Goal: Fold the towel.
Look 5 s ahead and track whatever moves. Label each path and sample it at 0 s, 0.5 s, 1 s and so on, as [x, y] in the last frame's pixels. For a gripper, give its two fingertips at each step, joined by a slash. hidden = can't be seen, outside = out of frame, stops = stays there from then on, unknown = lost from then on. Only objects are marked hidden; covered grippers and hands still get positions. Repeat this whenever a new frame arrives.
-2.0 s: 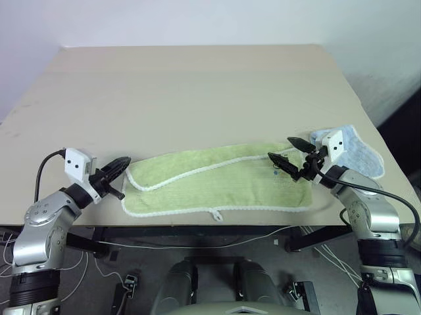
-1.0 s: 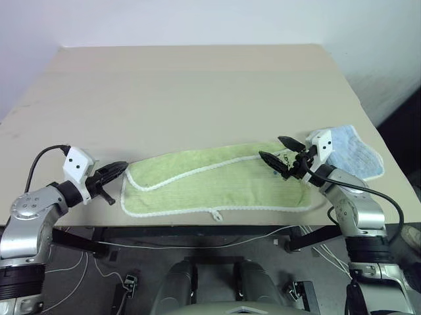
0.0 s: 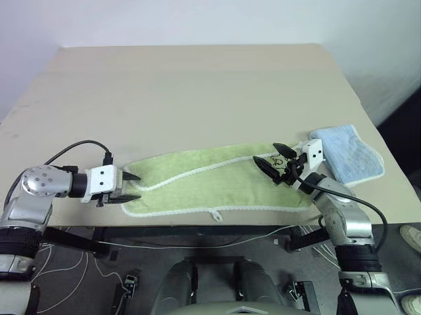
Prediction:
green towel with white trim: [218, 181] [218, 181] [218, 180] [217, 180] [217, 179] [215, 177] [210, 109] [207, 109] [209, 159] [206, 159] [207, 155]
left gripper: [141, 179]/[141, 196] [145, 177]/[144, 188] [137, 164]/[139, 168] [140, 160]/[142, 164] [143, 157]/[145, 160] [139, 144]/[141, 146] [112, 68]/[115, 71] [98, 103]/[100, 107] [107, 170]/[109, 174] [112, 154]/[114, 157] [120, 140]/[126, 145]
right gripper: [253, 156]/[273, 144] [255, 156]/[275, 143] [261, 152]/[282, 135] [274, 151]/[286, 137] [286, 150]/[289, 139] [291, 140]/[291, 135] [310, 71]/[310, 66] [311, 115]/[313, 109] [307, 176]/[309, 171] [296, 157]/[298, 152] [283, 141]/[286, 132]

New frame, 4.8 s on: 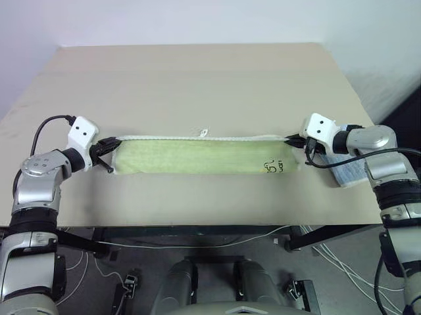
green towel with white trim: [207, 155] [207, 155] [207, 155] [207, 155] [207, 155] [210, 154] [222, 151] [216, 152] [210, 154] [206, 156] [205, 156]
left gripper: [120, 138]/[122, 141] [121, 143]/[132, 152] [97, 129]/[119, 141] [124, 137]/[144, 154] [155, 148]/[171, 170] [159, 149]/[174, 171] [158, 147]/[174, 169] [160, 148]/[176, 170] [161, 150]/[177, 172] [162, 151]/[180, 173] [148, 161]/[166, 172]
right gripper: [284, 142]/[285, 137] [281, 139]/[287, 125] [280, 145]/[295, 138] [281, 158]/[290, 160] [282, 155]/[286, 171] [288, 149]/[291, 164] [305, 144]/[308, 150] [275, 151]/[279, 152] [246, 157]/[251, 154] [218, 165]/[224, 157] [219, 161]/[224, 155]

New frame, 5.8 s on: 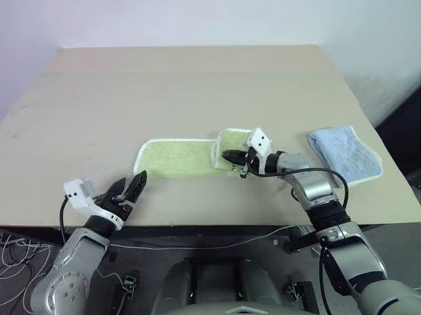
green towel with white trim: [205, 156] [205, 156] [205, 156] [198, 155] [191, 153] [189, 151] [199, 153] stops
left gripper: [126, 177]/[145, 171] [136, 173]/[147, 165] [151, 158]/[154, 153] [140, 159]/[143, 155] [141, 148]/[144, 145] [172, 130]/[175, 129] [220, 155]/[225, 159] [207, 154]/[221, 165] [179, 137]/[190, 142] [179, 146]/[184, 150] [158, 134]/[160, 132]
right gripper: [221, 155]/[223, 152] [227, 140]/[229, 137] [232, 131]/[233, 128] [233, 135]/[235, 131] [237, 136]/[239, 133] [244, 134]/[246, 130] [246, 133]/[248, 130] [242, 133]/[244, 130] [217, 138]/[219, 135] [209, 157]/[211, 154] [225, 143]/[227, 140]

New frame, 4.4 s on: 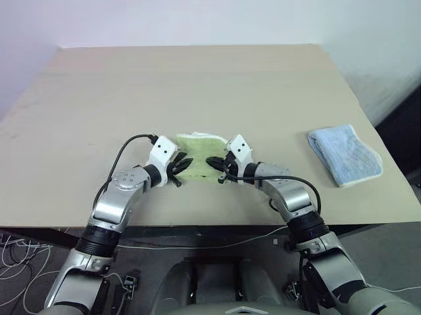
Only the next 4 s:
green towel with white trim: [200, 157] [201, 156] [201, 156] [206, 156] [210, 156] [190, 154] [139, 150] [88, 145] [67, 143]
left gripper: [187, 154]/[193, 159] [156, 129]/[158, 127] [168, 153]/[170, 147] [186, 162]/[191, 154] [193, 165]/[195, 161] [174, 165]/[176, 161] [127, 162]/[129, 157] [81, 159]/[82, 152] [60, 162]/[63, 148]
right gripper: [206, 161]/[207, 158] [222, 144]/[224, 141] [233, 141]/[235, 139] stops

